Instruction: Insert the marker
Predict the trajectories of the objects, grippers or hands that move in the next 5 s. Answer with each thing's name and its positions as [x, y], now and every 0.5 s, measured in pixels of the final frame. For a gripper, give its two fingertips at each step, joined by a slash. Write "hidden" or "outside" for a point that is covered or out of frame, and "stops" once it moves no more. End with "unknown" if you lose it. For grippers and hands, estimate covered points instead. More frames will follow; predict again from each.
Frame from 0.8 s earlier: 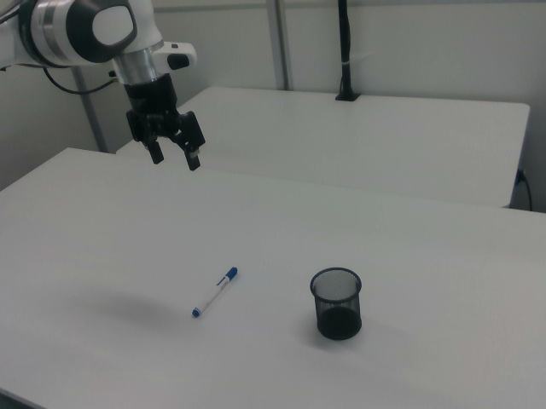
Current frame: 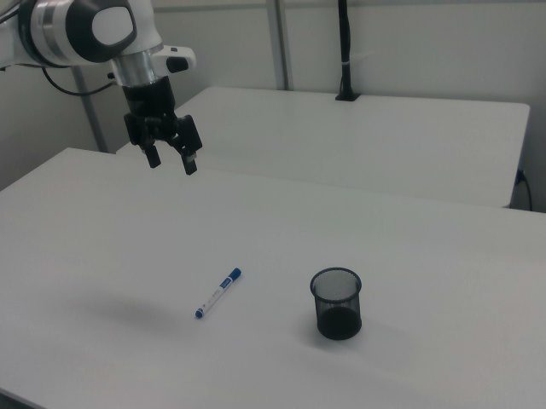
blue and white marker: [218, 293] [218, 293] [218, 293] [219, 292] [228, 278] [236, 264] [248, 252] [282, 255] [316, 257] [339, 264] [339, 283]
gripper: [192, 172]/[159, 166] [203, 182]/[171, 176] [234, 234]/[202, 228] [244, 270]/[216, 264] [238, 281]/[225, 277] [236, 280]/[231, 278] [269, 232]/[263, 230] [334, 205]/[327, 203] [360, 221]/[353, 219] [361, 241]/[353, 239] [365, 244]/[335, 234]

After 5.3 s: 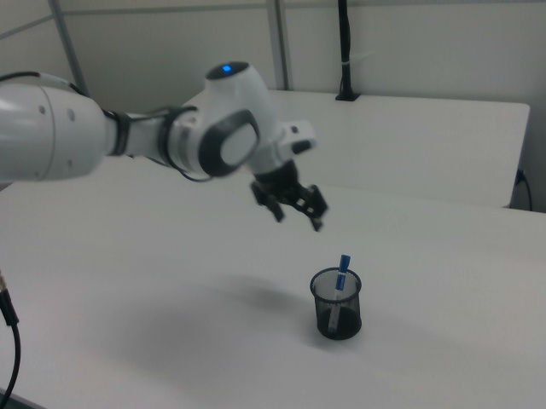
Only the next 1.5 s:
gripper: [319, 228]/[284, 220] [236, 185]/[201, 182] [198, 170]/[162, 166] [201, 172]/[165, 167]

